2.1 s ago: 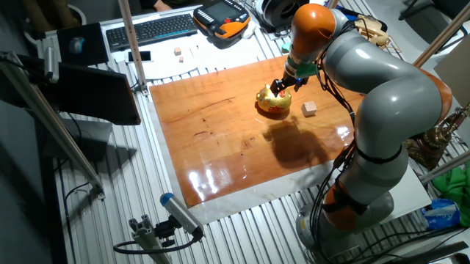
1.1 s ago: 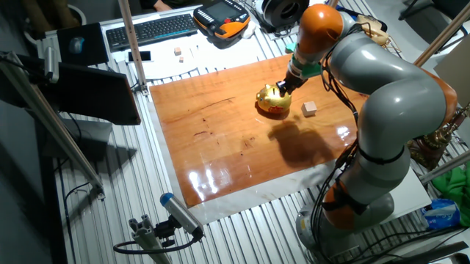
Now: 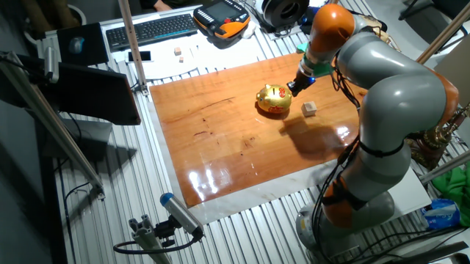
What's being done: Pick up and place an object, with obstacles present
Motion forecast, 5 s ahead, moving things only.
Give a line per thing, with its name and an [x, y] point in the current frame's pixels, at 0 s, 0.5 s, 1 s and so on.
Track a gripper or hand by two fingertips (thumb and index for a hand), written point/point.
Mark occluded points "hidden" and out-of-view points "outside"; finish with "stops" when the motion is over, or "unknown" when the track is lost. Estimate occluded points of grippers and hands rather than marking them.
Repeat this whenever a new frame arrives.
gripper: [294, 95]/[294, 95] [299, 96]/[299, 96] [305, 97]/[305, 97] [308, 101]/[308, 101] [311, 103]/[311, 103] [311, 105]/[311, 105] [312, 107]/[312, 107] [312, 107]/[312, 107] [312, 106]/[312, 106] [314, 107]/[314, 107] [311, 108]/[317, 106]

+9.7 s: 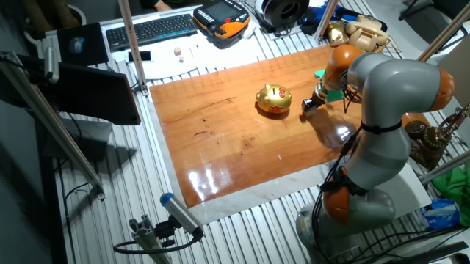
wooden cube: [310, 109] [310, 107] [309, 104] [308, 102] [308, 102] [307, 99] [303, 93] [297, 88] [295, 86] [294, 85] [291, 83]
gripper: [304, 110]/[313, 108] [304, 109]/[313, 107] [303, 105]/[312, 103] [302, 103]/[312, 101] [302, 103]/[311, 101] [301, 101]/[311, 99] [298, 95]/[307, 92] [290, 89]/[300, 87] [288, 85]/[298, 83] stops

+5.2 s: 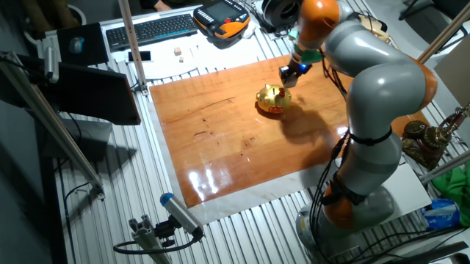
wooden cube: [289, 81] [281, 80] [273, 79] [265, 79] [261, 81] [260, 83] [260, 83] [258, 83] [250, 85] [246, 87] [245, 89]
gripper: [284, 82]/[294, 80] [275, 79]/[285, 77] [266, 78]/[276, 76] [258, 79]/[269, 78] [255, 81]/[265, 80] [254, 82]/[264, 81] [254, 83]/[264, 81] [251, 83]/[261, 82] [243, 84]/[253, 83] [240, 86]/[250, 85] [238, 89]/[248, 89]

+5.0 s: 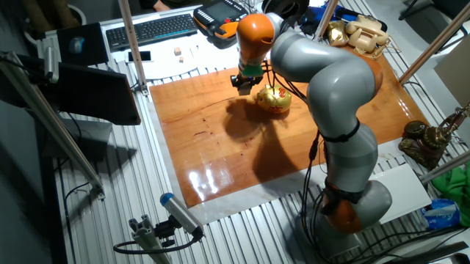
wooden cube: [245, 89] [243, 92] [241, 95] [240, 97] [240, 99] stops
gripper: [238, 89]/[248, 89] [237, 92]/[247, 92] [235, 95]/[245, 94] [235, 96]/[245, 96] [234, 97]/[244, 97] [234, 99]/[244, 99] [234, 100]/[244, 100] [231, 99]/[244, 99] [230, 95]/[244, 94] [236, 89]/[244, 88] [244, 83]/[245, 83]

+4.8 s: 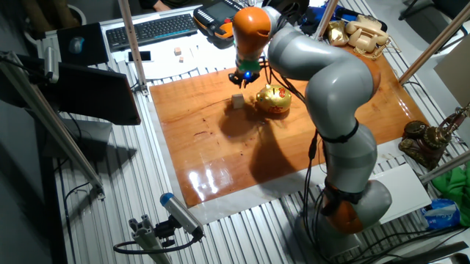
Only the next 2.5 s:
human hand: [161, 12]/[171, 10] [161, 12]/[171, 10] [161, 12]/[171, 10] [164, 7]/[174, 5] [163, 18]/[171, 19] [163, 22]/[170, 24]
gripper: [240, 86]/[244, 86] [250, 79]/[250, 79] [258, 76]/[258, 76] [263, 75]/[263, 75] stops

